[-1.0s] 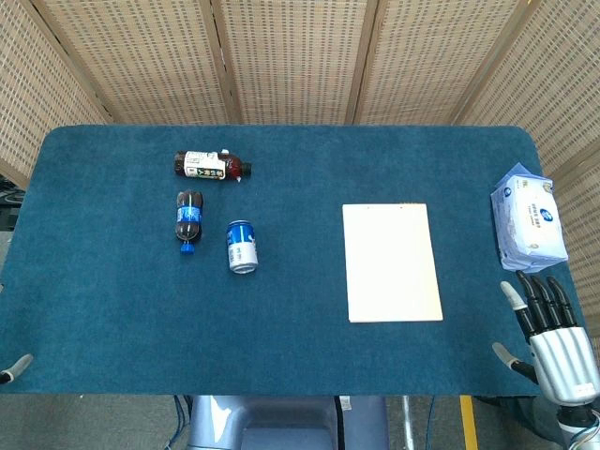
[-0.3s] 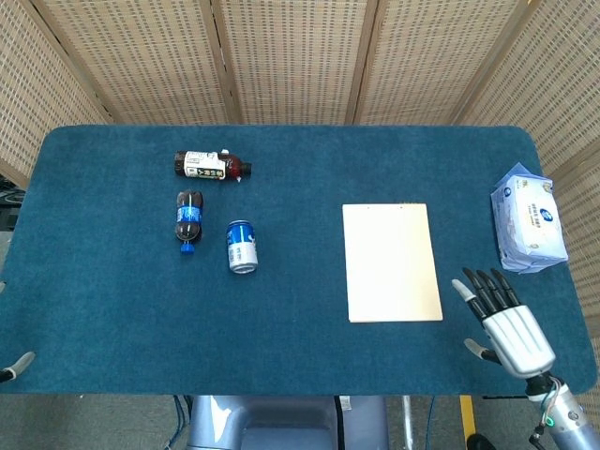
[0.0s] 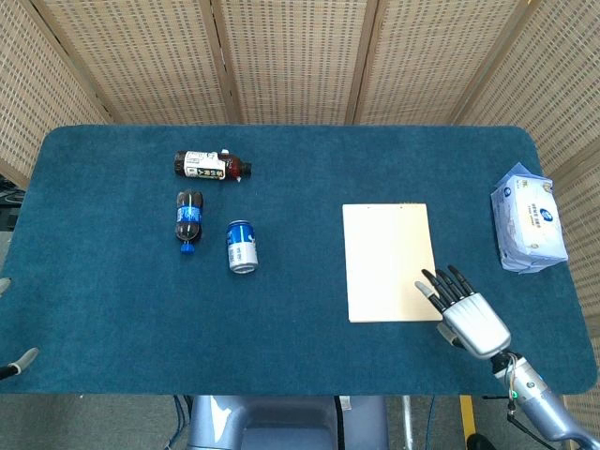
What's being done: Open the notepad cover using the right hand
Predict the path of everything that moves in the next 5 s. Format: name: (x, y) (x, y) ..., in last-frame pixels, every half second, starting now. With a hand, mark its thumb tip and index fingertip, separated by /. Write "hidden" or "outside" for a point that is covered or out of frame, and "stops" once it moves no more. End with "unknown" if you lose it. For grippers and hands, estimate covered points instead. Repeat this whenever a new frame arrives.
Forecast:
cream spiral notepad: (391, 262) (391, 262) (391, 262) (390, 260) (383, 250) (377, 242) (377, 242) (377, 243) (379, 257) (379, 298) (377, 323)
right robot hand: (439, 325)/(416, 283) (427, 325)/(404, 286) (424, 324)/(401, 286) (421, 319)/(399, 280) (415, 305)/(396, 264) (408, 288)/(388, 240) (399, 282)/(380, 239) (401, 277)/(391, 254) (409, 292)/(398, 271) (417, 328)/(405, 314) (418, 325)/(408, 312)

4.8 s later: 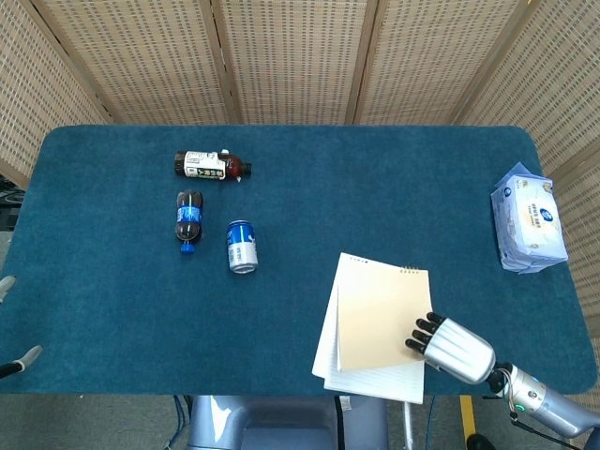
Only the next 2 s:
cream spiral notepad: (377, 325) (378, 319) (383, 288) (386, 275) (386, 277)
left robot hand: (40, 347)/(14, 278) (42, 344)/(16, 274) (48, 329)/(24, 260) (53, 320)/(31, 252) (54, 323)/(33, 255)
right robot hand: (419, 352)/(406, 342) (417, 286)/(412, 267) (430, 217)/(428, 195) (433, 195)/(431, 151) (440, 219)/(436, 157)

